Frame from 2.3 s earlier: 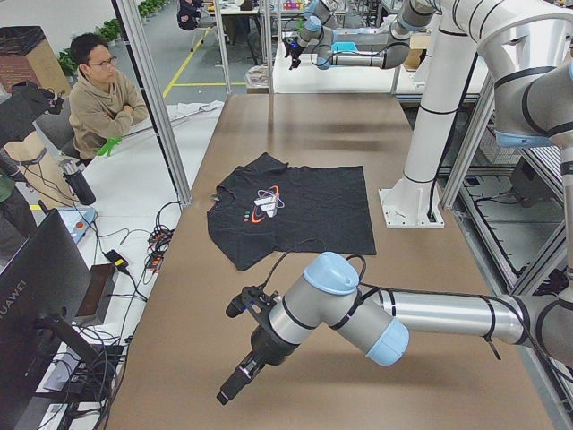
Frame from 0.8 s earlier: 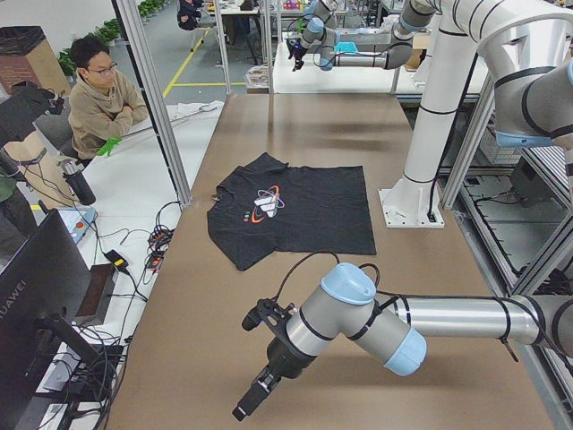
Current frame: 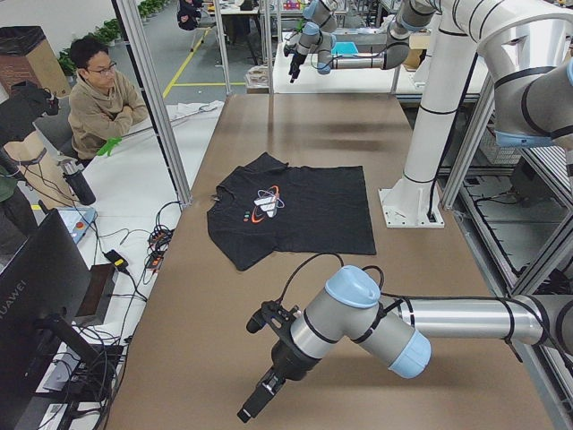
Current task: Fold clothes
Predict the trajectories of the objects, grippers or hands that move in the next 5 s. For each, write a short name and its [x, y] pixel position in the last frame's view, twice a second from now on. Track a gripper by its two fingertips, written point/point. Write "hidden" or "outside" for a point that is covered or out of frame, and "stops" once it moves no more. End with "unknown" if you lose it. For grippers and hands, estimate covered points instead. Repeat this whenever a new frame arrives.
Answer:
left gripper: [244, 423]/[239, 415] [242, 420]/[236, 412] [239, 417]/[234, 409] [237, 413]/[231, 406] [236, 413]/[231, 406] [236, 414]/[231, 407] [236, 414]/[231, 407] [236, 412]/[230, 405] [235, 410]/[230, 403] [234, 405]/[229, 398] [232, 388]/[227, 381]
right gripper: [290, 82]/[293, 82] [282, 103]/[284, 103] [273, 123]/[276, 123] [265, 144]/[268, 144] [265, 150]/[267, 150] [265, 153]/[267, 153] [264, 153]/[266, 153] [263, 157]/[265, 157] [262, 162]/[264, 162] [261, 167]/[263, 167] [260, 170]/[263, 170]

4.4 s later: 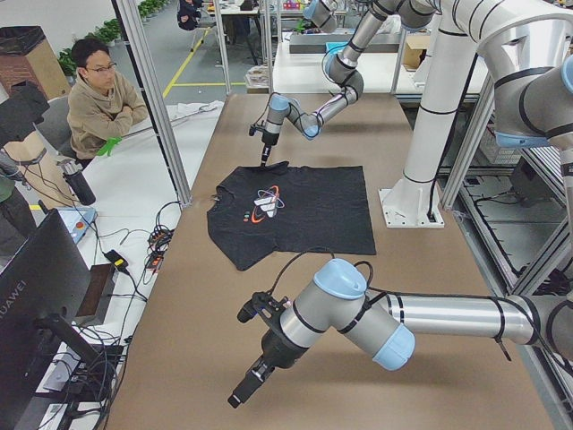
left gripper: [235, 408]/[229, 400] [232, 390]/[227, 384] [229, 367]/[225, 362] [221, 298]/[218, 295] [231, 274]/[228, 271] [236, 270]/[232, 267] [238, 262]/[235, 259] [242, 241]/[240, 238] [246, 220]/[244, 217] [247, 214]/[246, 211] [247, 219]/[245, 215]

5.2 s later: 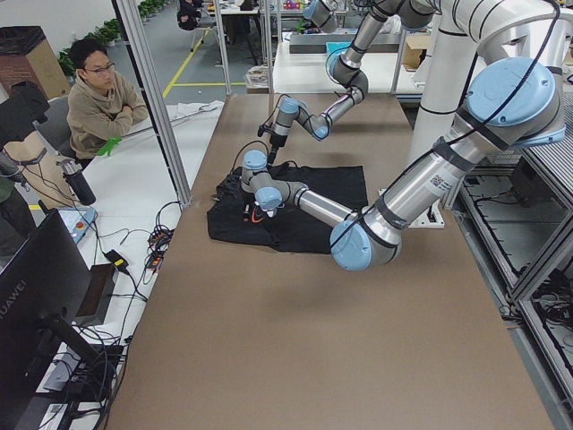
left gripper: [247, 220]/[245, 217] [261, 231]/[259, 226] [284, 238]/[282, 234] [307, 245]/[304, 241] [312, 246]/[309, 242] [314, 246]/[311, 243] [320, 247]/[317, 244] [338, 252]/[335, 248] [356, 256]/[353, 253] [370, 258]/[367, 254] [375, 255]/[372, 252]
right gripper: [268, 168]/[270, 168] [269, 167]/[271, 167] [291, 166]/[294, 167] [313, 165]/[316, 166] [330, 165]/[333, 166] [347, 166]/[349, 167] [359, 166]/[362, 167] stops

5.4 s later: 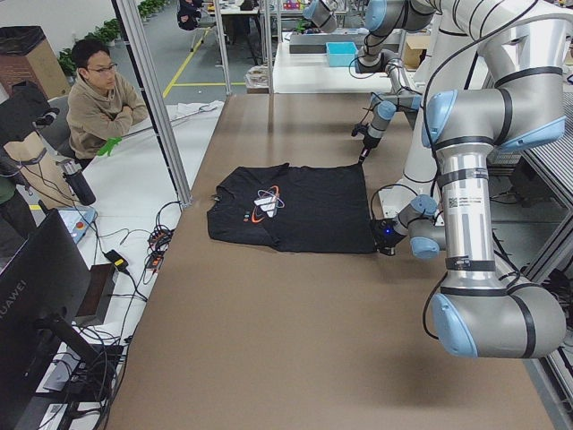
black printed t-shirt: [294, 210] [293, 209] [291, 208] [277, 208] [267, 208] [263, 207] [259, 207] stops
left gripper: [379, 253]/[377, 250] [373, 238]/[371, 235] [364, 224]/[362, 221] [322, 222]/[320, 220] [289, 221]/[287, 219] [269, 221]/[267, 219] [250, 222]/[248, 220] [234, 226]/[232, 224] [222, 232]/[220, 228] [219, 239]/[218, 233] [221, 240]/[219, 234]
right gripper: [359, 164]/[361, 164] [356, 160]/[358, 160] [351, 155]/[353, 155] [318, 146]/[320, 146] [292, 140]/[294, 140] [277, 138]/[278, 138] [264, 137]/[266, 137] [259, 141]/[262, 141] [253, 144]/[256, 145] [246, 148]/[250, 151] [255, 154]/[259, 158]

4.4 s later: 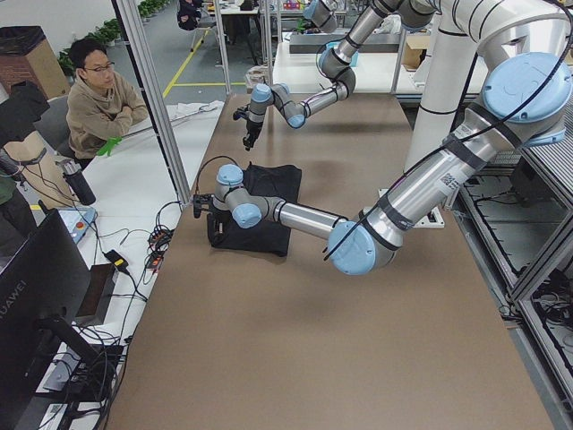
black printed t-shirt: [257, 211] [257, 211] [257, 211] [257, 211] [257, 211] [264, 207] [272, 203] [293, 198] [303, 195] [308, 194] [311, 193]
left gripper: [219, 239]/[218, 233] [221, 240]/[219, 234] [221, 240]/[219, 234] [221, 240]/[219, 234] [221, 240]/[219, 234] [220, 240]/[219, 234] [220, 239]/[218, 234] [220, 238]/[218, 233] [239, 237]/[236, 233] [261, 237]/[258, 234] [281, 238]/[277, 235]
right gripper: [244, 147]/[249, 150] [254, 153]/[258, 157] [265, 158]/[269, 161] [277, 162]/[282, 165] [289, 166]/[294, 168] [302, 165]/[307, 166] [316, 163]/[320, 164] [344, 161]/[348, 162] [349, 164]/[353, 165] [346, 167]/[349, 169] [342, 168]/[345, 170]

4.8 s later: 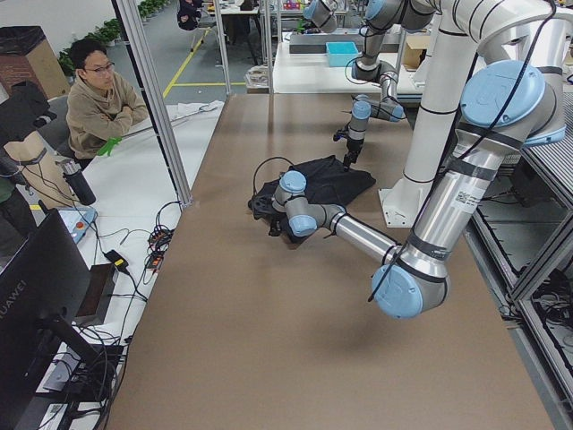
black printed t-shirt: [311, 193] [311, 193] [311, 193] [301, 198] [289, 202] [279, 206] stops
left gripper: [275, 236]/[270, 234] [290, 240]/[286, 237] [305, 243]/[302, 240] [279, 232]/[277, 229] [246, 218]/[244, 215] [220, 207]/[217, 204] [218, 206]/[215, 203] [221, 209]/[218, 206] [224, 213]/[220, 210] [227, 216]/[223, 213] [228, 218]/[224, 214]
right gripper: [344, 169]/[347, 171] [338, 166]/[342, 168] [333, 164]/[337, 165] [331, 163]/[334, 165] [329, 163]/[332, 165] [327, 163]/[330, 166] [324, 165]/[327, 168] [325, 174]/[329, 177] [326, 184]/[331, 186] [327, 192]/[333, 193] [330, 192]/[336, 193]

